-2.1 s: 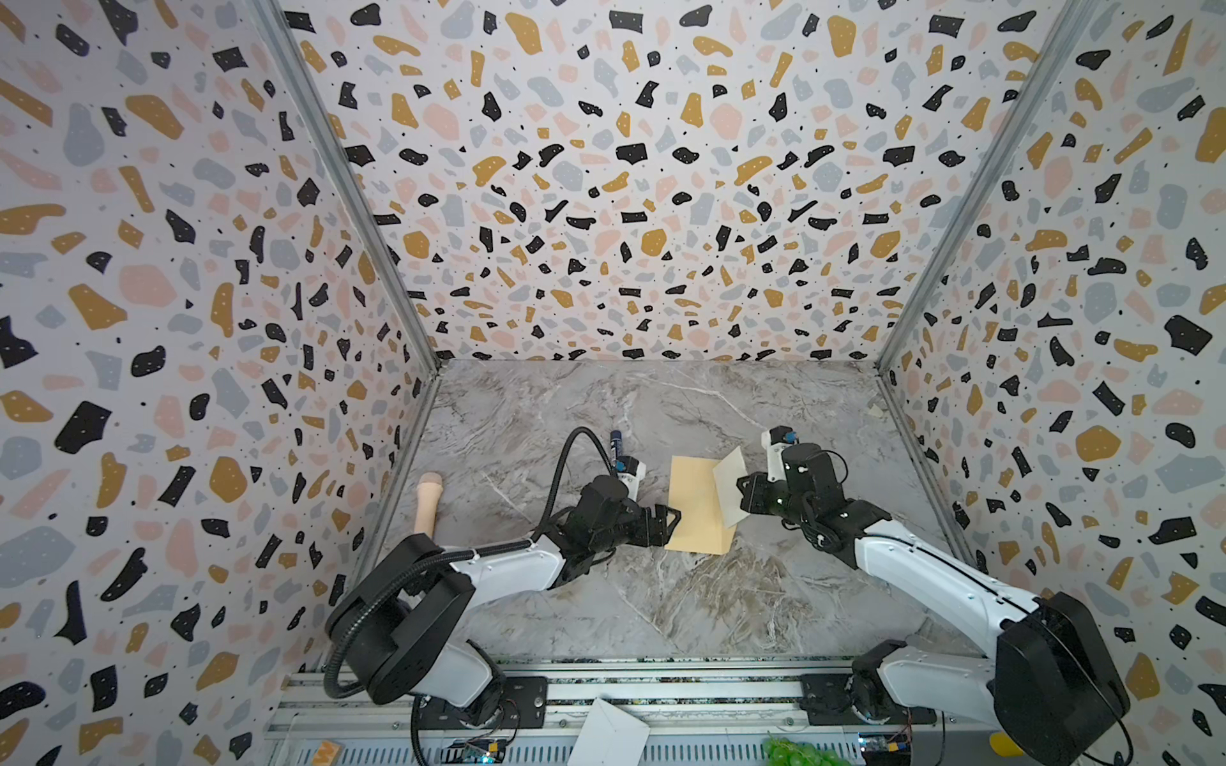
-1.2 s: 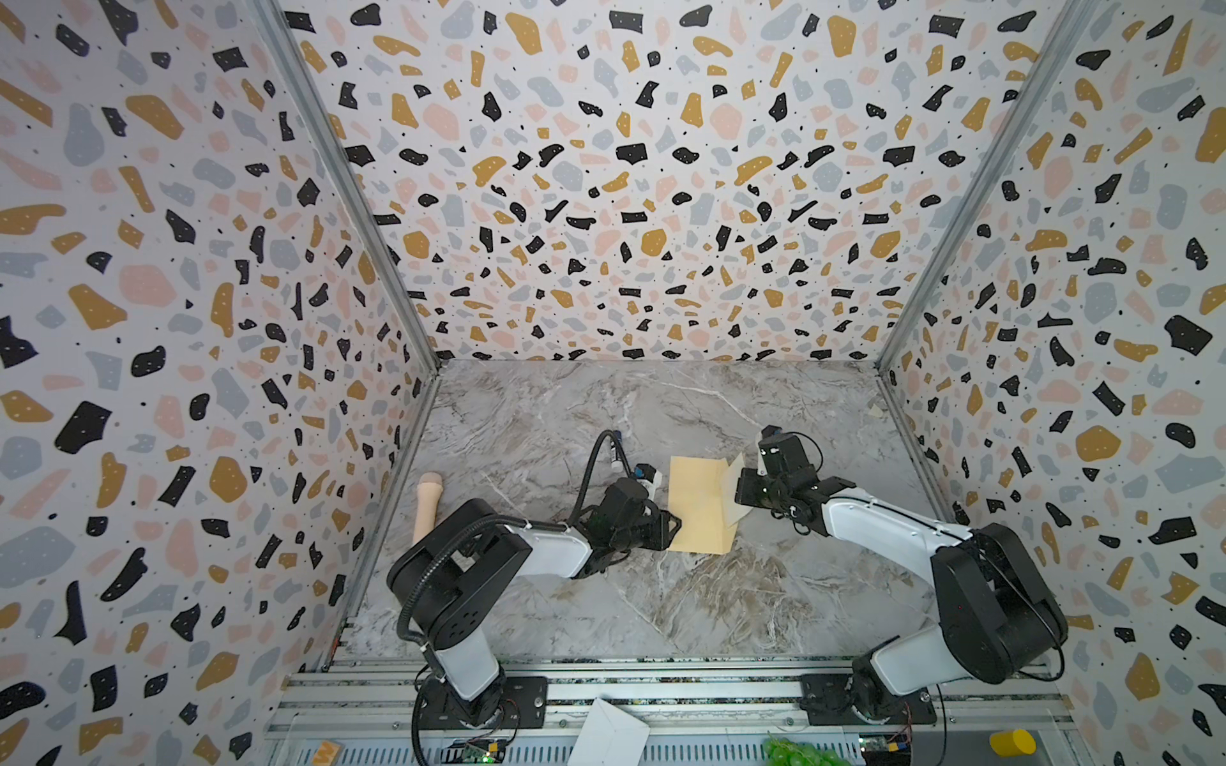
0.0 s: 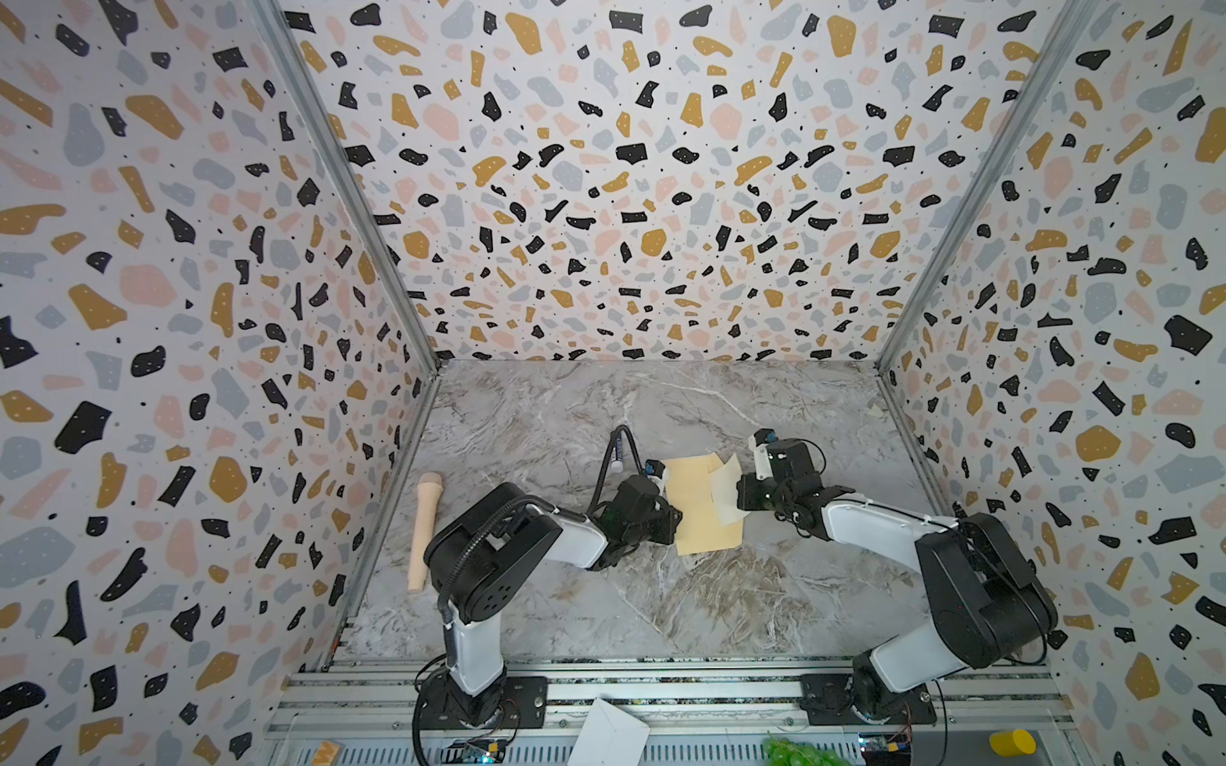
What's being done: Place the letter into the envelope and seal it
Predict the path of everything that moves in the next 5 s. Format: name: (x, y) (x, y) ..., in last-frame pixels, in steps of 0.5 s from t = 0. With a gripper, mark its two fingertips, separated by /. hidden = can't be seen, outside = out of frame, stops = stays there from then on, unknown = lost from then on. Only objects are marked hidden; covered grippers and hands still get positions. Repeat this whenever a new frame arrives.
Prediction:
robot's right gripper: (736, 483)/(736, 483) (732, 473)/(732, 473) (738, 482)/(738, 482) (745, 480)/(745, 480) (746, 476)/(746, 476) (747, 485)/(747, 485) (740, 486)/(740, 486) (724, 488)/(724, 488) (719, 489)/(719, 489) (713, 488)/(728, 488) (715, 500)/(741, 499)

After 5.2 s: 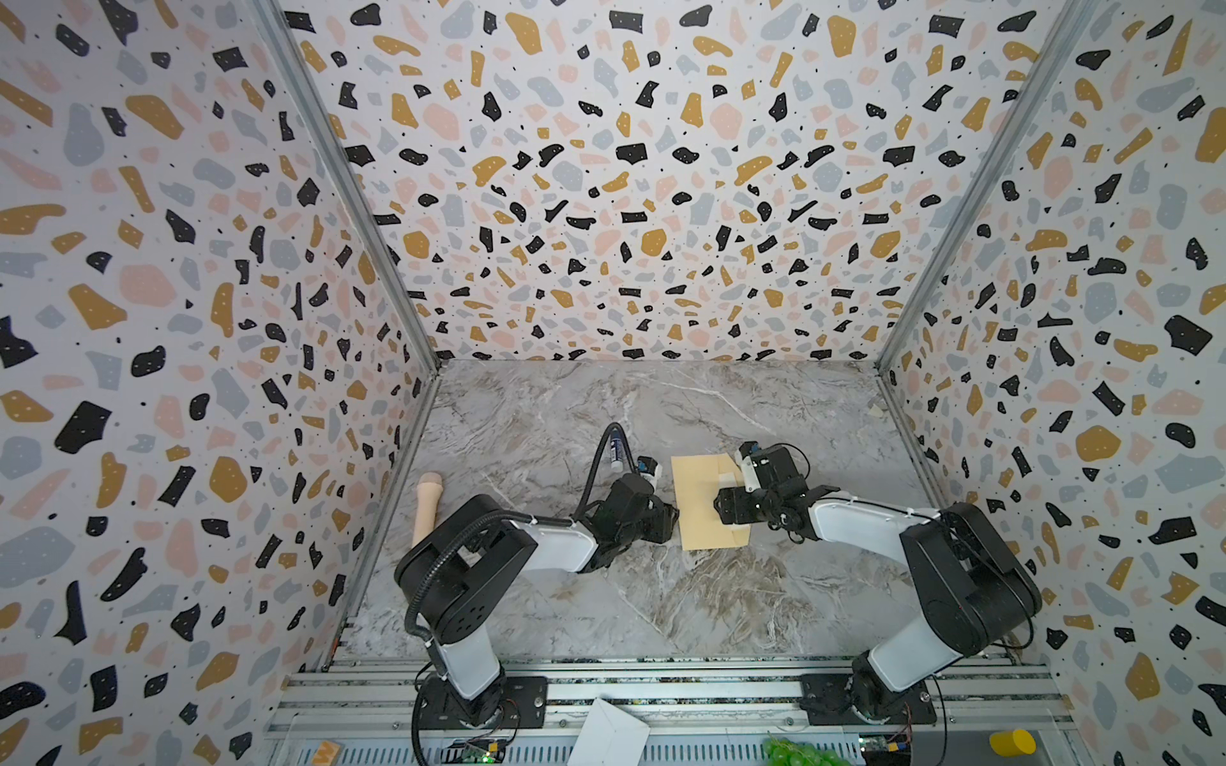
robot's left gripper: (655, 509)/(677, 514) (660, 506)/(682, 511) (674, 506)/(690, 509) (683, 505)/(690, 506) (683, 504)/(691, 506) (683, 504)/(691, 506) (670, 496)/(690, 501) (668, 475)/(692, 481) (662, 477)/(689, 484) (653, 479)/(682, 488) (647, 460)/(682, 473)
robot's right gripper: (715, 500)/(747, 498) (717, 484)/(755, 483) (717, 492)/(745, 493) (715, 492)/(734, 494) (707, 493)/(726, 494) (705, 494)/(725, 495) (718, 468)/(749, 467) (756, 462)/(794, 464) (754, 477)/(791, 481) (749, 480)/(783, 484) (745, 482)/(776, 485)

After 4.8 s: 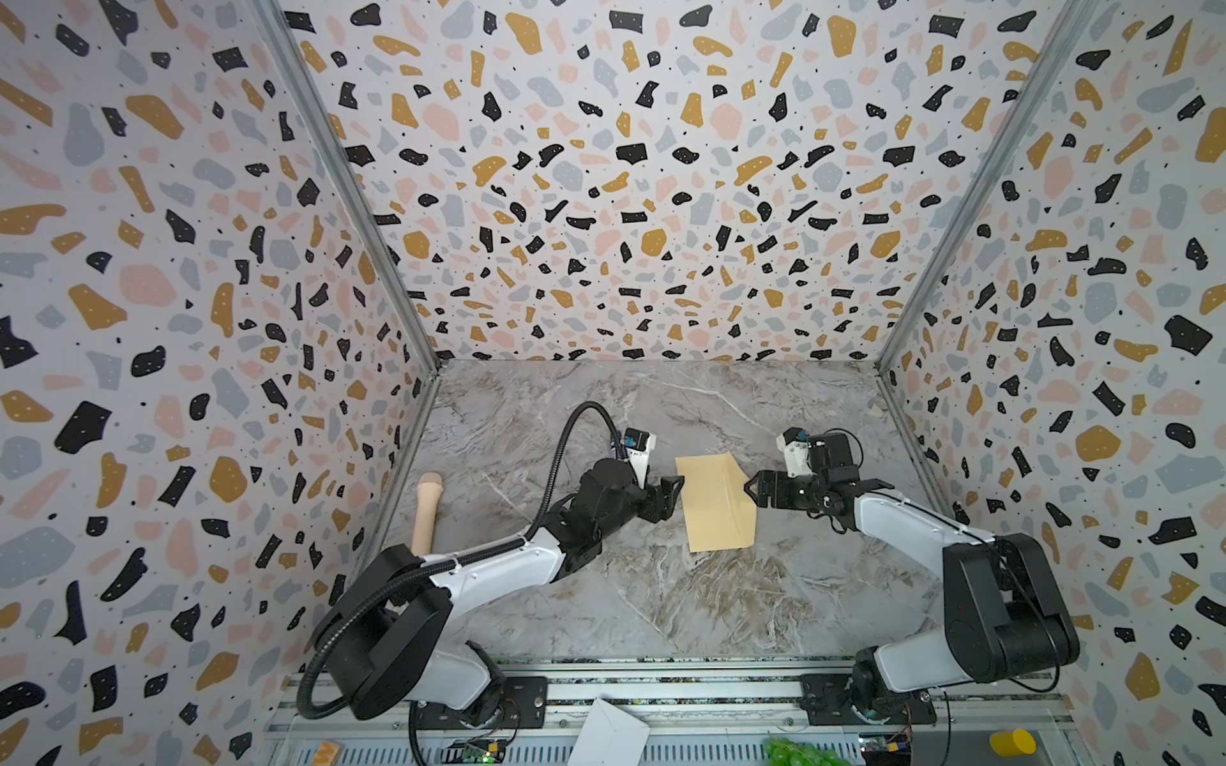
tan envelope: (716, 502) (716, 502) (716, 502) (717, 500) (719, 498) (720, 498) (717, 503) (705, 525) (703, 525) (703, 521) (703, 504)
robot's left gripper: (650, 469)/(682, 480) (648, 465)/(682, 477) (641, 466)/(676, 481) (611, 444)/(657, 465) (621, 468)/(663, 482) (587, 442)/(627, 445) (596, 447)/(631, 451) (597, 442)/(631, 447) (676, 466)/(706, 487) (734, 511)/(761, 538) (736, 528)/(736, 528)
robot's right gripper: (745, 484)/(777, 488) (738, 488)/(760, 490) (738, 490)/(752, 491) (742, 494)/(748, 495) (739, 489)/(757, 490) (738, 464)/(765, 465) (745, 488)/(745, 488) (729, 493)/(748, 505) (764, 459)/(804, 471) (794, 450)/(834, 464) (794, 450)/(833, 463)

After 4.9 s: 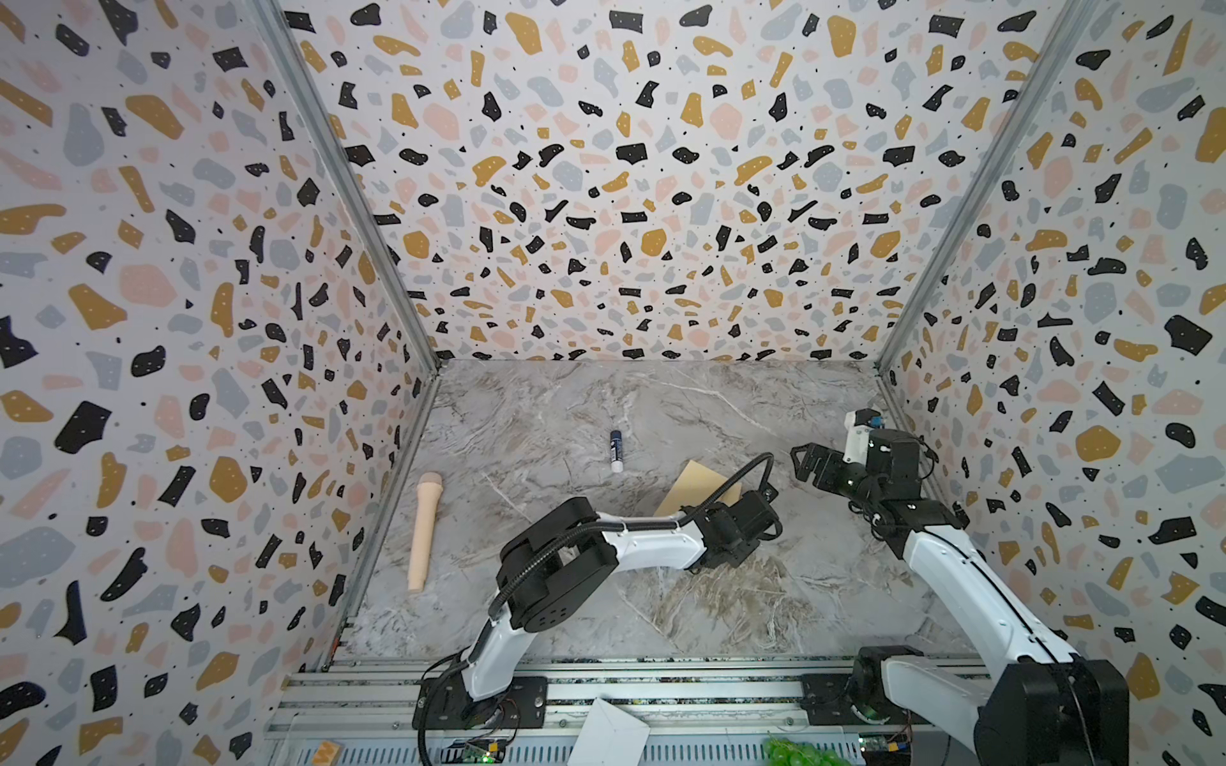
blue and white glue stick: (617, 450) (617, 450) (617, 450) hidden hidden hidden hidden hidden (649, 439) (665, 459) (669, 465)
robot's left gripper: (732, 525)/(739, 531) (735, 526)/(735, 526) (706, 551)/(706, 555) (666, 445)/(703, 486) (614, 419)/(655, 431) (605, 451)/(635, 455) (614, 456)/(623, 458) (614, 455)/(623, 456) (639, 445)/(648, 449) (661, 460)/(669, 467) (664, 463)/(672, 471)
robot's right gripper: (794, 449)/(834, 463) (793, 449)/(832, 461) (792, 449)/(831, 461) (787, 452)/(826, 462) (776, 456)/(814, 463) (771, 459)/(809, 465) (767, 462)/(805, 468) (765, 457)/(803, 461) (750, 442)/(786, 439) (700, 426)/(730, 416) (674, 444)/(688, 438)

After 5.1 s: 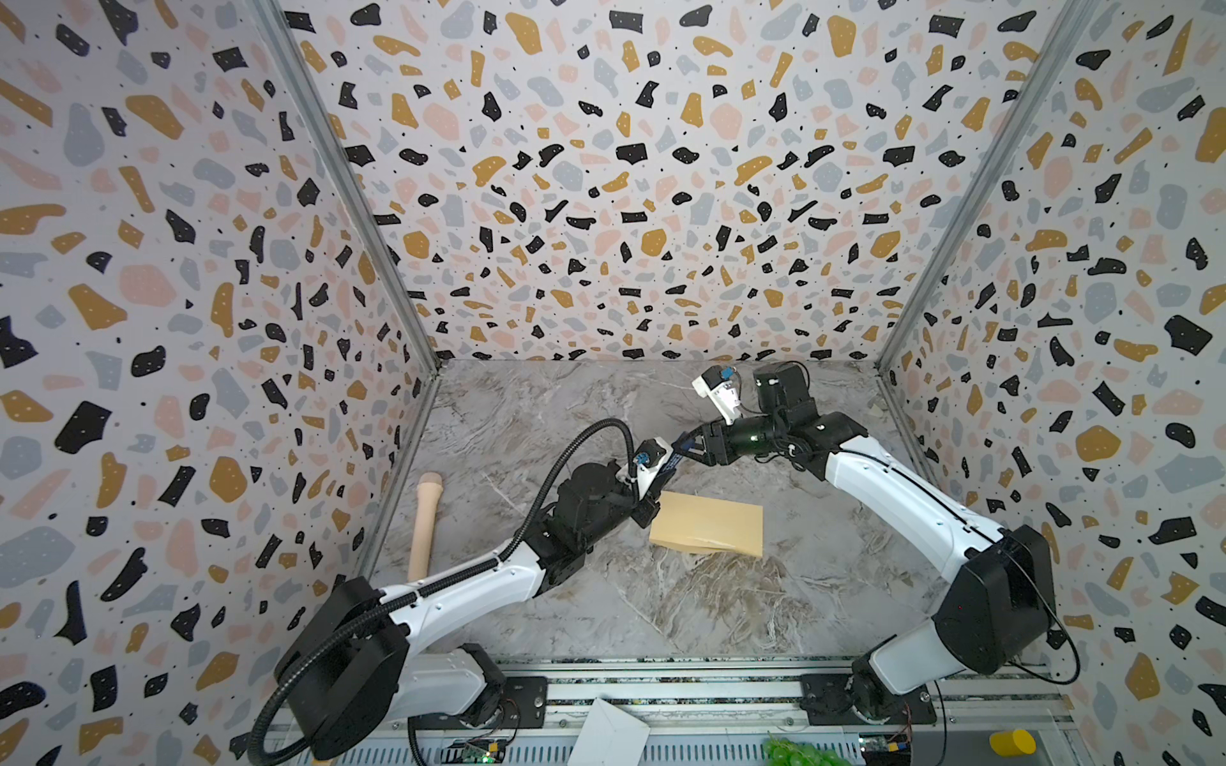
blue and white glue stick: (669, 465) (667, 469) (674, 470) (669, 478) (665, 489) (665, 494) (667, 493) (674, 488) stops
robot's left gripper: (665, 462)/(673, 471) (661, 459)/(679, 477) (670, 457)/(691, 481) (678, 466)/(685, 476) (670, 479)/(677, 490) (674, 482)/(680, 493) (678, 484)/(683, 496) (684, 477)/(690, 488) stops
robot's right gripper: (673, 444)/(684, 440) (672, 447)/(677, 444) (675, 454)/(681, 450) (670, 459)/(678, 452) (690, 449)/(709, 436) (673, 475)/(681, 469) (675, 476)/(682, 470) (679, 470)/(684, 461) (679, 460)/(685, 453) stops

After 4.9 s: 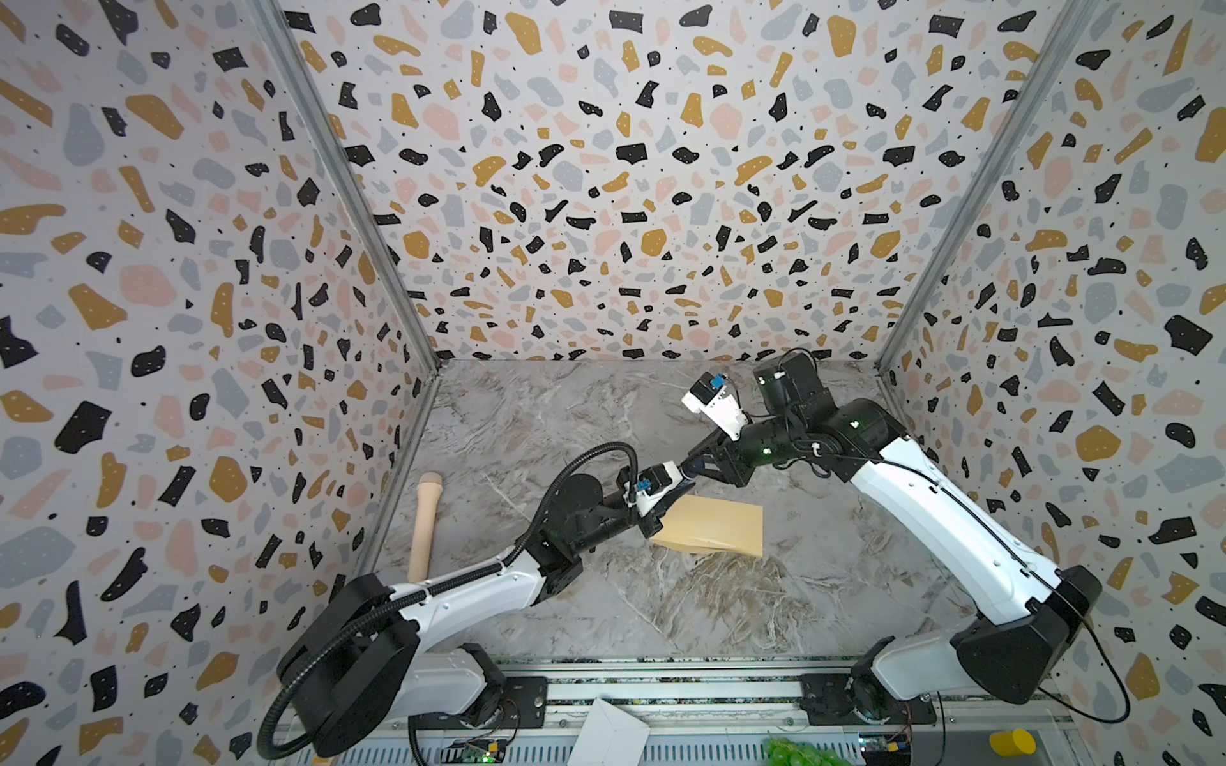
robot's left gripper: (683, 472)/(689, 483) (685, 471)/(692, 482) (686, 470)/(693, 481) (688, 469)/(694, 480) (686, 471)/(693, 482) (675, 498)/(680, 508) (674, 495)/(680, 506) (674, 493)/(680, 504) (674, 494)/(680, 505) (678, 484)/(684, 495) (684, 482)/(690, 493)
robot's right gripper: (684, 460)/(690, 453) (688, 459)/(694, 452) (691, 457)/(696, 450) (694, 456)/(700, 449) (693, 454)/(701, 444) (701, 453)/(725, 428) (683, 480)/(701, 464) (677, 488)/(689, 479) (677, 484)/(683, 480) (686, 473)/(691, 468) (696, 472)/(700, 467)

